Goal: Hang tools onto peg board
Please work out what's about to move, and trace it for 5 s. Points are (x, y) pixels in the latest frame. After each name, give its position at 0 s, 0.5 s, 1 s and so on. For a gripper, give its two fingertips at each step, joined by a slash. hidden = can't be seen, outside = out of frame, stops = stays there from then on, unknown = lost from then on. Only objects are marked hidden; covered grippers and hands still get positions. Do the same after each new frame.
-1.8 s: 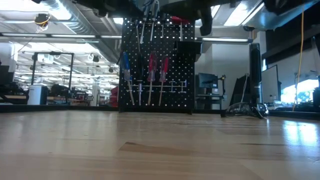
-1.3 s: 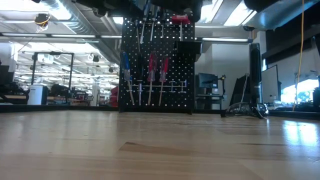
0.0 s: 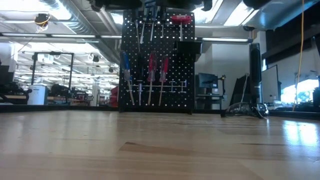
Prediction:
blue T-handle hex key: (145, 24) (163, 24) (166, 41) (168, 50) (169, 57) (170, 62) (170, 66) (175, 84) stops
robot's left gripper: (139, 6)/(141, 4) (105, 10)/(106, 8) (88, 39)/(88, 37) (90, 34)/(90, 32) (90, 34)/(90, 32) (89, 34)/(90, 32) (90, 34)/(90, 31) (90, 33)/(90, 31) (90, 34)/(90, 31) (89, 35)/(88, 32) (86, 44)/(86, 40)
robot's right gripper: (158, 4)/(159, 4) (164, 14)/(165, 14) (167, 26)/(168, 26) (169, 34)/(170, 34) (170, 43)/(170, 43) (170, 50)/(171, 50) (169, 54)/(172, 54) (164, 48)/(171, 46) (155, 26)/(163, 26) (167, 19)/(174, 19) (228, 59)/(228, 57)

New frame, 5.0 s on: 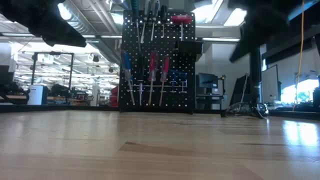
clear safety glasses: (246, 110) (246, 110) (246, 110) (249, 109) (245, 105) (227, 91) hidden hidden hidden hidden hidden
robot's left gripper: (86, 44)/(86, 40) (87, 44)/(86, 41) (87, 44)/(86, 41) (87, 44)/(86, 41) (86, 45)/(85, 41) outside outside outside outside outside outside
robot's right gripper: (228, 59)/(228, 57) (249, 85)/(250, 83) (245, 99)/(245, 96) (252, 116)/(251, 113) (246, 114)/(245, 114) (197, 52)/(197, 53) outside outside outside outside outside

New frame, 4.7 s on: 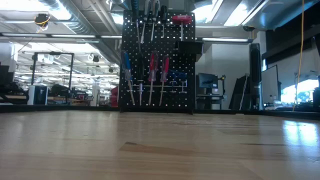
clear safety glasses: hidden hidden hidden hidden hidden hidden (216, 37) (216, 51) (218, 58) (212, 69) (206, 73)
robot's left gripper: outside outside outside outside outside outside outside (131, 10)/(128, 5) (126, 44)/(126, 40) (124, 49)/(124, 45) (124, 49)/(124, 45)
robot's right gripper: outside outside outside outside outside outside (214, 22)/(213, 23) (212, 38)/(211, 39) (213, 46)/(212, 47) (211, 56)/(210, 57) (198, 62)/(198, 62)

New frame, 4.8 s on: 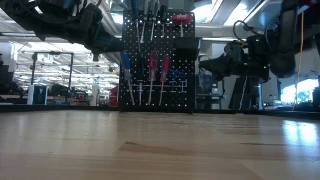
clear safety glasses: (206, 73) (206, 73) (217, 66) (199, 39) (186, 27) (189, 32) (197, 41) (206, 54) (208, 73) (199, 78) (198, 82)
robot's left gripper: (124, 49)/(124, 45) (123, 50)/(123, 47) (123, 51)/(123, 47) (137, 32)/(137, 24) (165, 16)/(165, 5) (162, 19)/(165, 13) (159, 38)/(162, 34) (154, 52)/(156, 49) stops
robot's right gripper: (202, 63)/(201, 64) (200, 64)/(199, 65) (213, 63)/(212, 64) (200, 10)/(198, 12) (176, 6)/(174, 7) (180, 9)/(178, 11) (178, 13)/(177, 14) (199, 41)/(198, 42) (203, 66)/(202, 67) (193, 72)/(193, 73) (192, 74)/(192, 75)

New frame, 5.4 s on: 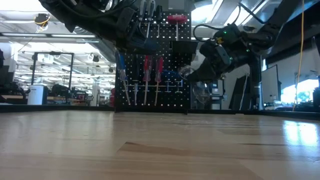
clear safety glasses: (195, 84) (190, 79) (192, 80) (191, 82) (191, 81) (191, 80) (191, 81) (191, 81) stops
robot's right gripper: (188, 80)/(188, 81) (183, 74)/(183, 75) (184, 74)/(184, 75) (184, 77)/(184, 78) (183, 76)/(183, 77) (181, 72)/(182, 73) (181, 74)/(182, 75) (182, 77)/(182, 78) (181, 75)/(181, 76) (183, 75)/(183, 75) (185, 84)/(185, 84)

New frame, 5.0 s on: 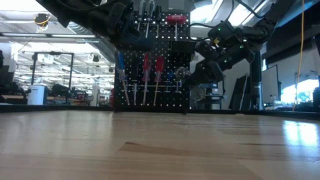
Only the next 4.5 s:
clear safety glasses: (190, 84) (189, 87) (188, 91) (187, 95) (186, 96) stops
robot's left gripper: (150, 49)/(152, 46) (150, 49)/(152, 46) (150, 49)/(151, 46) (150, 49)/(151, 47) (149, 51)/(150, 48) (141, 60)/(142, 59) (72, 77)/(65, 71) outside (1, 118)/outside (64, 95)/(56, 94)
robot's right gripper: (185, 84)/(185, 84) (186, 90)/(186, 91) (182, 89)/(182, 89) (181, 91)/(182, 92) (181, 87)/(184, 91) (197, 84)/(199, 88) (199, 67)/(199, 73) (205, 59)/(204, 67) (204, 58)/(204, 65) (203, 54)/(202, 61)

